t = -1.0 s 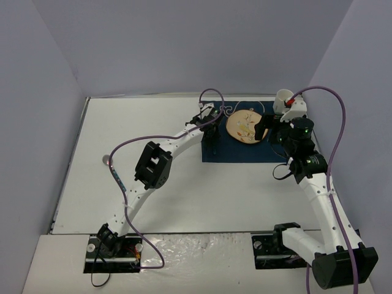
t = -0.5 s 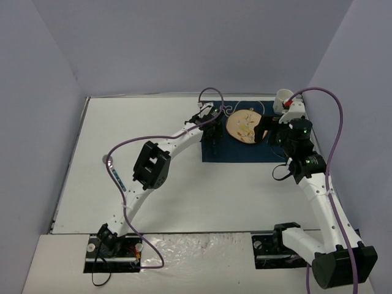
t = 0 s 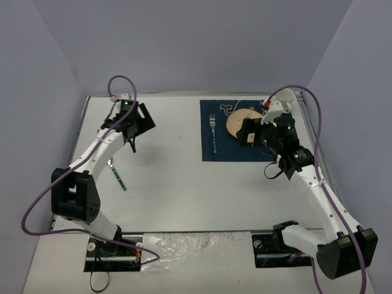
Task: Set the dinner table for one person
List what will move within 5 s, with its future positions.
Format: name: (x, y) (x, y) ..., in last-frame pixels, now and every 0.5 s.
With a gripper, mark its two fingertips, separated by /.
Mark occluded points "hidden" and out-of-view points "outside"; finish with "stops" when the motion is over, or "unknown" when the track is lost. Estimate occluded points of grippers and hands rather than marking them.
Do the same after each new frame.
spoon with teal handle: (115, 173) (115, 173) (115, 173) (115, 173) (115, 173) (112, 173) (119, 162) (146, 141) (174, 130) (181, 130) (185, 131)
robot's left gripper: (140, 135)/(154, 127) (100, 161)/(114, 152) (100, 160)/(113, 157) (104, 160)/(116, 160) (103, 160)/(110, 160) (104, 162)/(104, 162) (108, 151)/(108, 151) (137, 130)/(137, 130) (169, 114)/(169, 114) (176, 115)/(176, 115) (179, 117)/(179, 117)
robot's right gripper: (237, 135)/(258, 132) (217, 142)/(236, 136) (215, 141)/(234, 135) (215, 141)/(235, 135) (216, 140)/(235, 134) (216, 140)/(236, 134) (214, 139)/(234, 132) (185, 140)/(202, 131) (174, 139)/(189, 133) (179, 137)/(187, 133) (184, 135)/(185, 135)

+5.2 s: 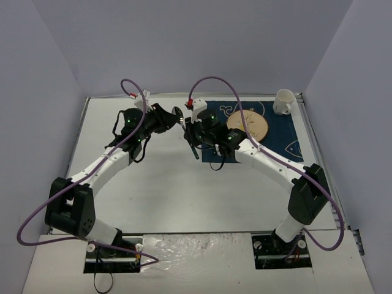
spoon with teal handle: (186, 132) (208, 140) (267, 134) (275, 134) (281, 135) stops
robot's left gripper: (178, 118)/(180, 117) (157, 130)/(174, 125) (123, 156)/(144, 152) (121, 155)/(143, 151) (122, 156)/(143, 153) (123, 157)/(144, 154) (125, 158)/(145, 155) (120, 146)/(143, 143) (101, 146)/(126, 142) (97, 163)/(123, 160) (100, 163)/(125, 158)
robot's right gripper: (185, 136)/(186, 136) (209, 143)/(210, 143) (263, 132)/(265, 131) (276, 135)/(277, 135) (279, 136)/(280, 136) (281, 135)/(282, 135) (277, 135)/(286, 134) (302, 92)/(328, 94) (297, 112)/(327, 120) (308, 142)/(336, 152) (302, 145)/(329, 155)

